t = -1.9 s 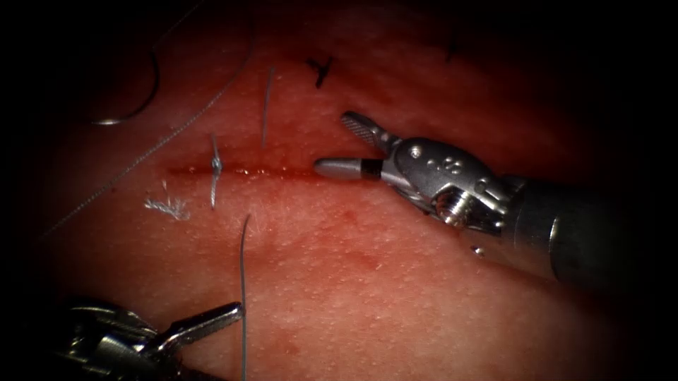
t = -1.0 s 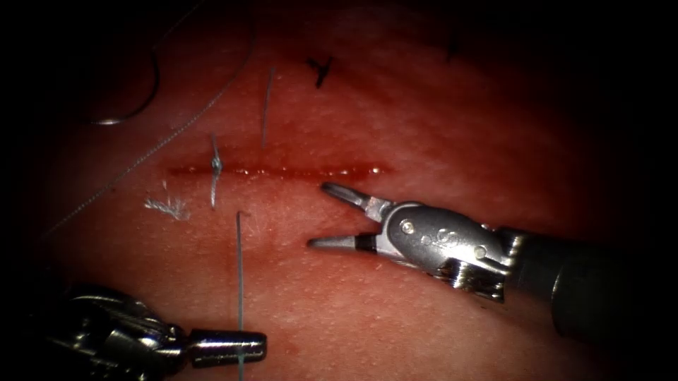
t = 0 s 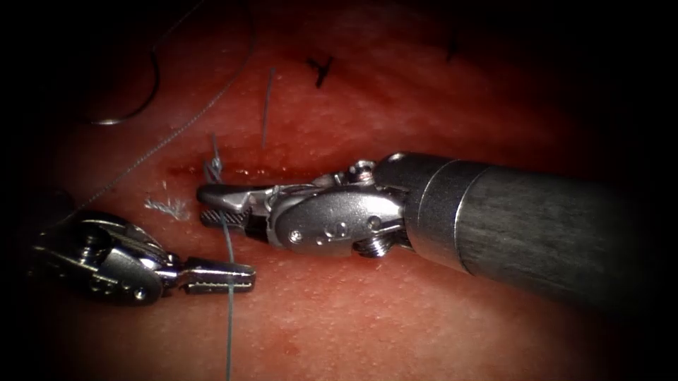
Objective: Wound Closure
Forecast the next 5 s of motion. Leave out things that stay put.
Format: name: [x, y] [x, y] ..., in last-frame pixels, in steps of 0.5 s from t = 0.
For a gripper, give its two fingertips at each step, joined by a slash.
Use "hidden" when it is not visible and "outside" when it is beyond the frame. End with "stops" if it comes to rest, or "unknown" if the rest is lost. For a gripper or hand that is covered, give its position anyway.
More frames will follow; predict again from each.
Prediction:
blue-gray suture thread: [199, 180] [205, 181] [210, 179] [211, 179] [196, 179] [185, 142] [189, 143] [202, 157] [215, 172] [217, 178] [189, 173]
left gripper: [255, 272]/[253, 287] [253, 269]/[245, 323] [271, 316]/[262, 365] [274, 333]/[271, 361] [189, 285]/[192, 300] [113, 229]/[116, 244] [132, 217]/[134, 232] [180, 212]/[182, 225] [228, 206]/[229, 219] [252, 228]/[253, 240] [216, 184]/[215, 199]
right gripper: [197, 193]/[200, 217] [215, 191]/[217, 202] [234, 165]/[235, 176] [242, 164]/[242, 175] [275, 184]/[272, 231] [302, 161]/[291, 222] [294, 94]/[294, 104] [250, 108]/[249, 119] [205, 121]/[203, 134] [196, 83]/[178, 147] [185, 127]/[170, 187]

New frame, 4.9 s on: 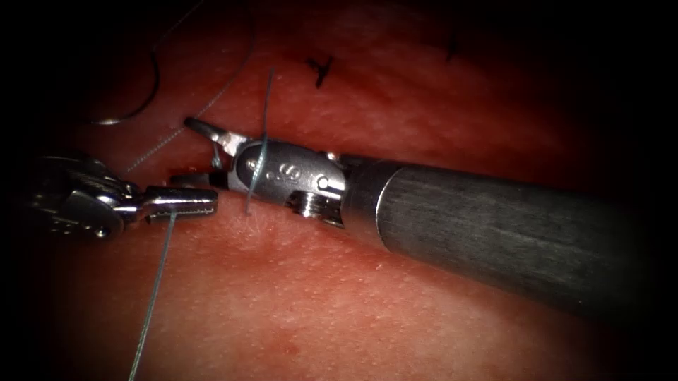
blue-gray suture thread: [195, 177] [167, 159] [173, 152] [180, 149] [190, 164] [199, 179] [207, 183] [214, 184] [209, 181] [199, 181] [180, 163]
left gripper: [217, 196]/[216, 210] [213, 138]/[209, 155] [226, 118]/[222, 133] [235, 111]/[232, 124] [231, 151]/[229, 164] [228, 191]/[225, 203] [250, 190]/[248, 202] [279, 180]/[278, 192] [274, 167]/[273, 179] [261, 158]/[260, 172] [235, 96]/[235, 110]
right gripper: [185, 121]/[171, 180] [182, 155]/[166, 215] [175, 172]/[172, 235] [175, 181]/[179, 245] [200, 155]/[195, 215] [225, 129]/[211, 186] [253, 115]/[230, 164] [282, 104]/[249, 145] [273, 89]/[238, 129] [258, 93]/[240, 114] [245, 119]/[238, 127]

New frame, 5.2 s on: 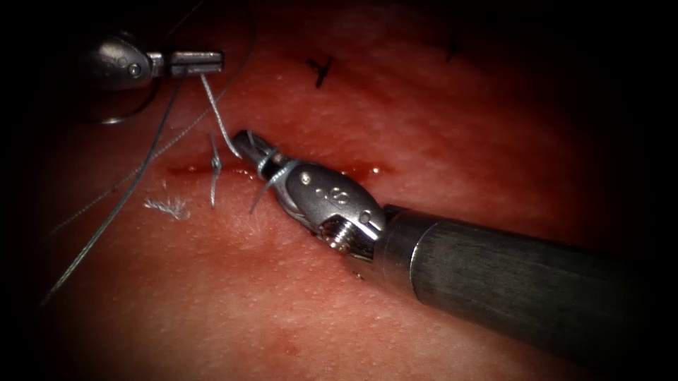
blue-gray suture thread: [172, 150] [172, 135] [179, 135] [184, 135] [190, 141] [191, 144] [188, 142] [190, 144] [201, 153] [204, 157] [207, 158]
left gripper: [224, 56]/[224, 70] [220, 7]/[220, 20] outside outside outside outside outside [230, 37]/[230, 46] [211, 130]/[211, 146] [203, 171]/[204, 186] [205, 167]/[206, 182]
right gripper: [242, 131]/[234, 140] [237, 161]/[230, 169] [233, 186]/[226, 194] [233, 205]/[227, 213] [228, 221]/[221, 229] [228, 232]/[221, 239] [243, 242]/[215, 273] [254, 225]/[214, 276] [255, 167]/[224, 222] [203, 138]/[199, 148] [194, 119]/[192, 130]

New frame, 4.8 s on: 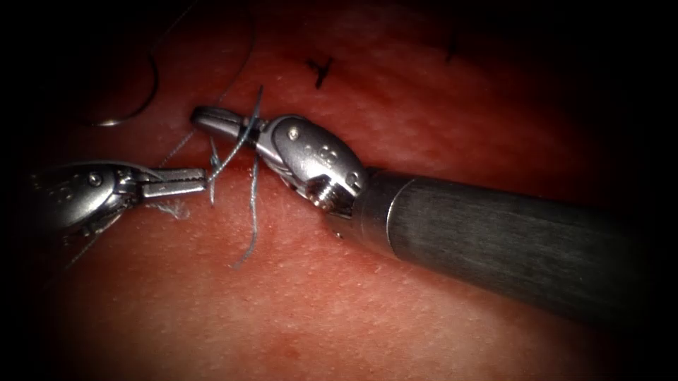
blue-gray suture thread: [208, 159] [205, 158] [202, 157] [200, 154] [203, 157] [205, 160] [202, 159] [198, 162] [201, 171] [207, 180] [210, 186]
left gripper: [204, 173]/[206, 187] [205, 160]/[207, 173] [206, 147]/[208, 158] [220, 133]/[221, 144] [226, 138]/[227, 149] [223, 142]/[224, 155] [223, 148]/[224, 161] [220, 159]/[221, 172] outside outside outside
right gripper: [195, 109]/[192, 120] [193, 133]/[193, 145] [191, 158]/[193, 170] [203, 193]/[208, 205] [206, 198]/[241, 237] [213, 225]/[258, 269] [224, 249]/[249, 268] [226, 252]/[236, 259] [236, 220]/[244, 226] [249, 181]/[257, 187] [256, 153]/[263, 159]

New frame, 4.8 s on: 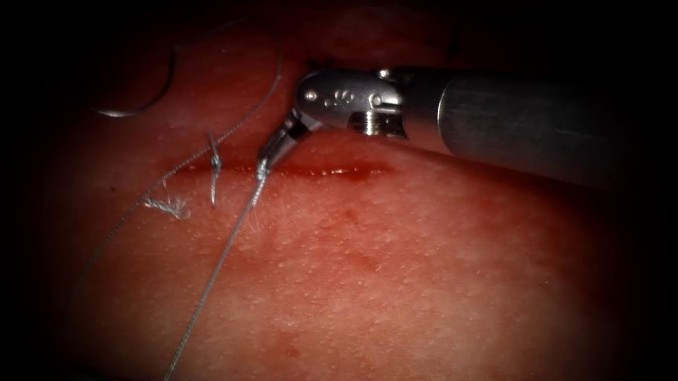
blue-gray suture thread: [210, 186] [212, 185] [213, 183] [212, 180] [208, 176] [205, 173] [208, 162] [214, 149] [204, 142] [185, 146] [185, 158]
left gripper: outside outside outside outside outside [232, 196]/[228, 214] [249, 126]/[245, 143] [276, 53]/[272, 68] [282, 50]/[279, 63] [266, 67]/[264, 80] [252, 92]/[251, 105]
right gripper: [257, 158]/[265, 164] [253, 145]/[260, 152] [249, 132]/[255, 139] [248, 121]/[252, 130] [248, 112]/[250, 121] [249, 103]/[248, 113] [215, 120]/[213, 131] [168, 146]/[167, 158] [154, 160]/[152, 172] [165, 165]/[163, 177] [186, 149]/[183, 160]

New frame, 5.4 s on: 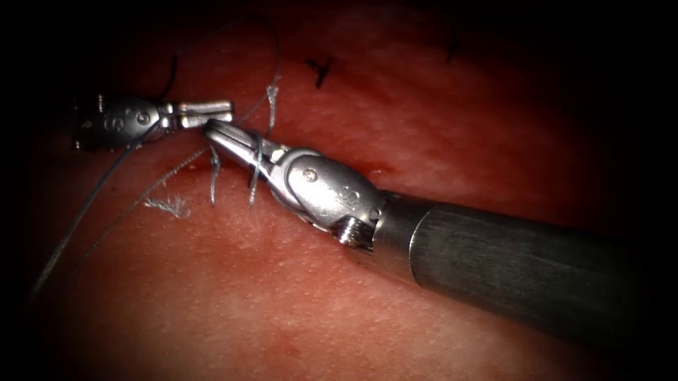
blue-gray suture thread: [184, 161] [188, 168] [191, 175] [195, 176] [198, 173] [196, 173] [191, 175] [178, 171] [178, 176] [186, 125] [191, 125]
left gripper: [233, 106]/[233, 119] [235, 128]/[236, 141] [238, 151]/[238, 164] [243, 152]/[244, 164] [250, 138]/[251, 151] [251, 132]/[252, 145] [246, 131]/[247, 144] [225, 92]/[226, 106] [245, 18]/[245, 29] outside outside
right gripper: [210, 122]/[204, 132] [232, 113]/[209, 131] [255, 104]/[213, 129] [275, 98]/[227, 121] [294, 93]/[247, 109] [289, 95]/[253, 106] [266, 102]/[249, 110] [255, 114]/[245, 121] [258, 144]/[247, 150] [253, 163]/[243, 169] [252, 188]/[242, 195]

